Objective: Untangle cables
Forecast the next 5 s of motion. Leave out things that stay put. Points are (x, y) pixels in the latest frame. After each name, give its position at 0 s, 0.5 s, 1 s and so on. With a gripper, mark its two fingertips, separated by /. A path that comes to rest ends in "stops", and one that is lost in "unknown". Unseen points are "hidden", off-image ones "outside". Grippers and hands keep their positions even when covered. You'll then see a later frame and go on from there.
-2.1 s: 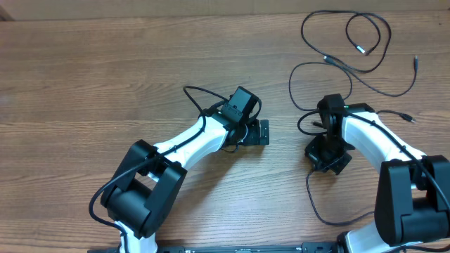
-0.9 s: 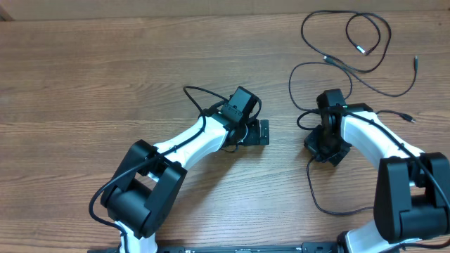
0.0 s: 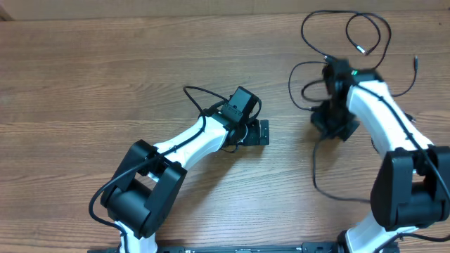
black USB cable: (363, 152) (362, 149) (362, 149) (362, 149) (362, 149) (362, 149) (363, 149) (365, 150) (367, 151) (370, 152) (376, 152)
robot's right gripper: (327, 135)/(327, 135) (371, 121)/(371, 122) (369, 120)/(372, 123) (315, 116)/(329, 123) (305, 142)/(329, 150) (312, 144)/(324, 148) (326, 141)/(333, 145) (346, 141)/(349, 144) (355, 137)/(359, 140) (373, 136)/(373, 136) (375, 134)/(375, 134)

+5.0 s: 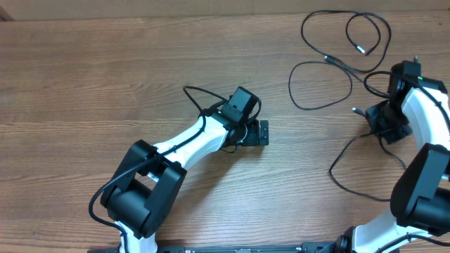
robot's right gripper: (376, 135)/(376, 135) (359, 130)/(375, 149) (343, 120)/(367, 143) (362, 133)/(367, 137) (353, 146)/(353, 146) (342, 147)/(342, 147) (331, 136)/(331, 136) (342, 148)/(342, 148) (372, 129)/(376, 132) (396, 98)/(413, 130) (387, 105)/(404, 135)

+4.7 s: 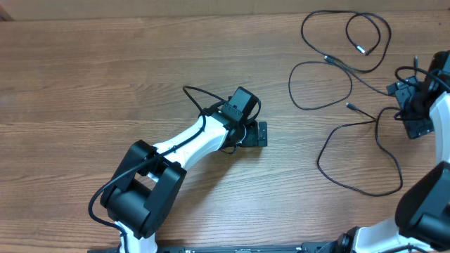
robot's left gripper: (234, 140)/(264, 139) (235, 144)/(265, 144) (229, 120)/(262, 125) (182, 120)/(223, 122) (162, 124)/(204, 123) (166, 127)/(207, 129) (159, 138)/(198, 148) stops
robot's right gripper: (392, 96)/(409, 128) (383, 113)/(401, 143) (388, 111)/(410, 145) (338, 124)/(373, 147) (336, 130)/(372, 150) (337, 131)/(373, 151) (336, 121)/(371, 141) (332, 120)/(367, 140) (332, 120)/(367, 140) (332, 123)/(368, 143) (342, 124)/(377, 143)

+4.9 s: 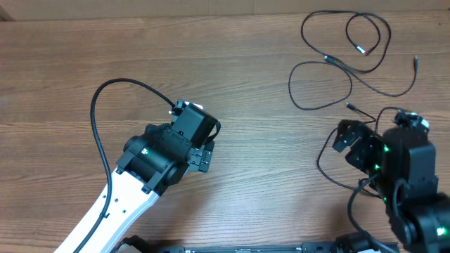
robot's right gripper: (342, 126)/(377, 146) (333, 131)/(367, 140) (324, 136)/(358, 135) (333, 137)/(367, 137) (328, 140)/(363, 138) (325, 142)/(363, 139) stops

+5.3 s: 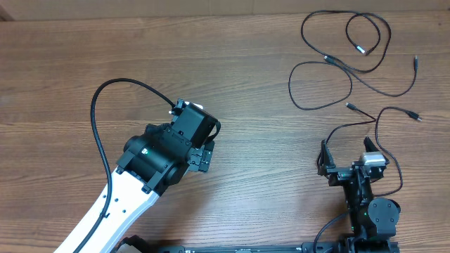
robot's left gripper: (159, 138)/(199, 148) (159, 138)/(199, 148) (159, 138)/(199, 148) (159, 138)/(199, 148) (160, 140)/(199, 150) (143, 138)/(183, 140) (138, 144)/(175, 147) (133, 150)/(170, 153) (117, 152)/(155, 152) (116, 149)/(155, 149) (115, 150)/(152, 147)

